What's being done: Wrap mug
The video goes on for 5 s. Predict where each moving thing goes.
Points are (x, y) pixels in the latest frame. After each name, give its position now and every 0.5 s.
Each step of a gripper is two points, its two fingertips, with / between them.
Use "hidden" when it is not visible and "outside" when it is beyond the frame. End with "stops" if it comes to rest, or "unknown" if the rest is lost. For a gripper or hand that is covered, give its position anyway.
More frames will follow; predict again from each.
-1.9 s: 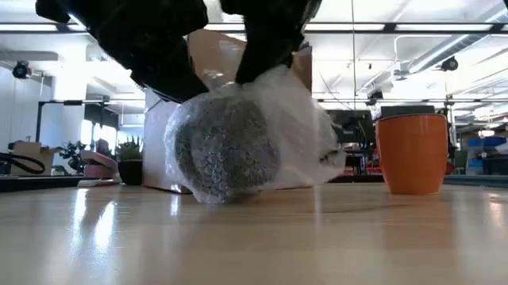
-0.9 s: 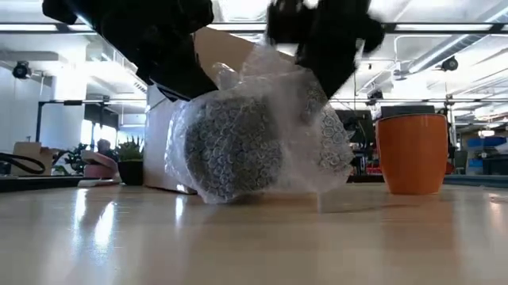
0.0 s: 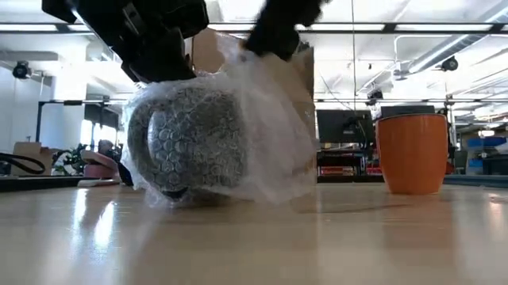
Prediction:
dark mug: (191, 142) (191, 142) (194, 141) (201, 139) (201, 140) (202, 140) (202, 141) (203, 142) (203, 142) (219, 137) (220, 140)
bubble wrap sheet: (221, 135) (220, 142) (221, 142) (226, 142) (224, 142) (222, 142) (221, 143) (220, 144) (220, 144) (230, 139) (230, 142)
left gripper: (202, 90)/(186, 98) (198, 92)/(183, 99) (221, 78)/(202, 85) (213, 85)/(195, 93) (209, 90)/(191, 97) (205, 95)/(187, 101) (208, 85)/(184, 93) (211, 75)/(181, 84) (136, 78)/(110, 71) (181, 63)/(140, 89) (200, 85)/(170, 106)
right gripper: (241, 54)/(256, 57) (216, 89)/(232, 92) (221, 90)/(237, 93) (237, 93)/(251, 95) (235, 92)/(249, 93) (234, 90)/(248, 92) (234, 91)/(247, 92) (234, 92)/(246, 93) (232, 92)/(245, 93) (230, 92)/(251, 95) (217, 92)/(240, 97)

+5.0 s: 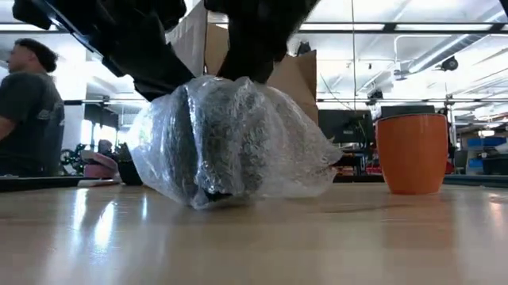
dark mug: (220, 140) (218, 139) (215, 140) (218, 140) (220, 140) (221, 140) (221, 141) (225, 139) (230, 140) (235, 141) (240, 142)
bubble wrap sheet: (230, 142) (230, 141) (228, 142) (229, 142) (225, 142) (222, 142) (221, 142) (222, 139) (229, 140) (236, 142) (243, 143)
left gripper: (200, 85)/(170, 106) (202, 83)/(170, 104) (206, 81)/(175, 103) (202, 84)/(175, 106) (205, 84)/(176, 106) (203, 82)/(175, 105) (204, 82)/(175, 103) (190, 81)/(164, 93) (196, 80)/(163, 90) (201, 79)/(162, 87) (206, 78)/(162, 83)
right gripper: (217, 92)/(240, 97) (227, 94)/(249, 98) (229, 95)/(251, 98) (237, 62)/(248, 55) (241, 98)/(259, 101) (221, 78)/(233, 78) (237, 97)/(256, 100) (241, 93)/(262, 97) (236, 94)/(258, 97) (231, 96)/(255, 98) (225, 97)/(251, 98)

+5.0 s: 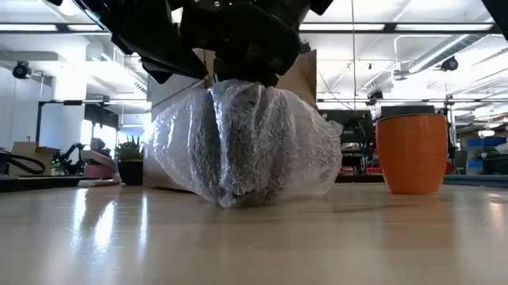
dark mug: (240, 142) (242, 142) (242, 142) (242, 142) (242, 142) (242, 142) (221, 141) stops
bubble wrap sheet: (243, 143) (243, 143) (243, 142) (238, 142) (238, 142) (238, 142) (218, 140) (204, 138) (200, 136) (199, 138) (203, 139)
left gripper: (206, 78)/(162, 83) (207, 87)/(166, 92) (206, 90)/(167, 96) (206, 90)/(167, 96) (191, 79)/(154, 82) (176, 97)/(162, 78) (174, 88)/(147, 83) (162, 84)/(162, 70) (159, 82)/(175, 64) (160, 84)/(174, 67) (166, 88)/(173, 67)
right gripper: (225, 97)/(251, 98) (239, 89)/(239, 69) (267, 90)/(248, 59) (272, 98)/(246, 83) (280, 85)/(257, 56) (301, 109)/(277, 70) (281, 107)/(264, 72) (277, 108)/(261, 73) (281, 108)/(267, 71) (222, 92)/(236, 80) (213, 89)/(241, 93)

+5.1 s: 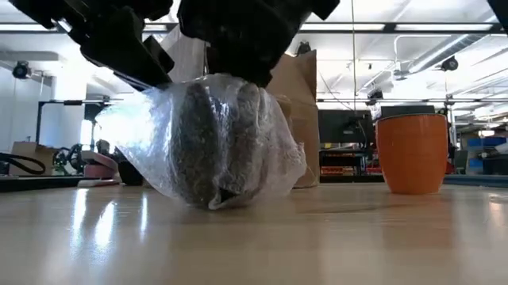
dark mug: (218, 141) (218, 141) (215, 142) (215, 142) (216, 142) (216, 142) (215, 142) (221, 85) hidden hidden hidden
bubble wrap sheet: (205, 139) (205, 139) (202, 140) (203, 140) (203, 140) (203, 140) (205, 137) (216, 83) hidden hidden hidden
left gripper: (168, 89)/(173, 66) (194, 70)/(157, 79) (186, 81)/(156, 89) (179, 68)/(149, 79) (173, 56)/(142, 70) (165, 54)/(135, 68) (160, 59)/(131, 71) (148, 58)/(123, 73) (137, 41)/(111, 62) (134, 34)/(105, 58) (133, 41)/(103, 64)
right gripper: (224, 92)/(251, 95) (225, 90)/(249, 93) (184, 81)/(202, 79) (191, 70)/(220, 65) (199, 58)/(239, 50) (229, 73)/(230, 42) (252, 121)/(211, 66) (255, 63)/(215, 33) outside outside outside

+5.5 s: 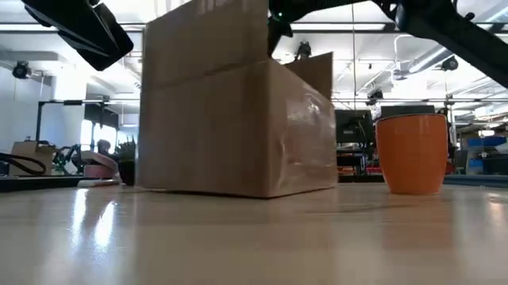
cardboard box: (235, 105) (245, 107) (256, 108) (265, 109) (268, 110) (268, 110) (264, 114) (254, 116) stops
left gripper: (132, 48)/(101, 70) (147, 75)/(131, 79) (161, 103)/(161, 88) (169, 114)/(171, 89) (146, 55)/(103, 60) (139, 63)/(98, 64) (138, 71)/(97, 68) (136, 68)/(97, 66) (135, 68)/(97, 66) (135, 65)/(97, 65) (137, 61)/(99, 64)
right gripper: (258, 71)/(242, 63) outside outside outside (275, 4)/(279, 2) (249, 81)/(259, 82) (225, 93)/(235, 92) (237, 51)/(231, 33) outside outside (373, 138)/(362, 112)

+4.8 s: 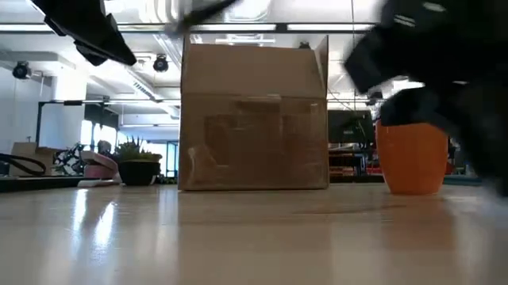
bubble wrap sheet: (496, 206) (362, 123) (273, 96) (254, 91) (254, 91) (260, 93) (252, 93) (233, 92) (214, 88) (192, 83) (171, 77)
left gripper: (135, 63)/(98, 65) (137, 59)/(100, 64) (140, 57)/(104, 64) (140, 65)/(103, 74) (133, 78)/(91, 84) (155, 36)/(121, 54) (173, 31)/(139, 41) (172, 23)/(133, 29) outside outside outside
right gripper: (503, 196)/(492, 180) (308, 109)/(297, 78) outside outside outside outside outside (335, 82)/(327, 57) (327, 94)/(320, 71) (314, 113)/(308, 94) (301, 132)/(297, 117)

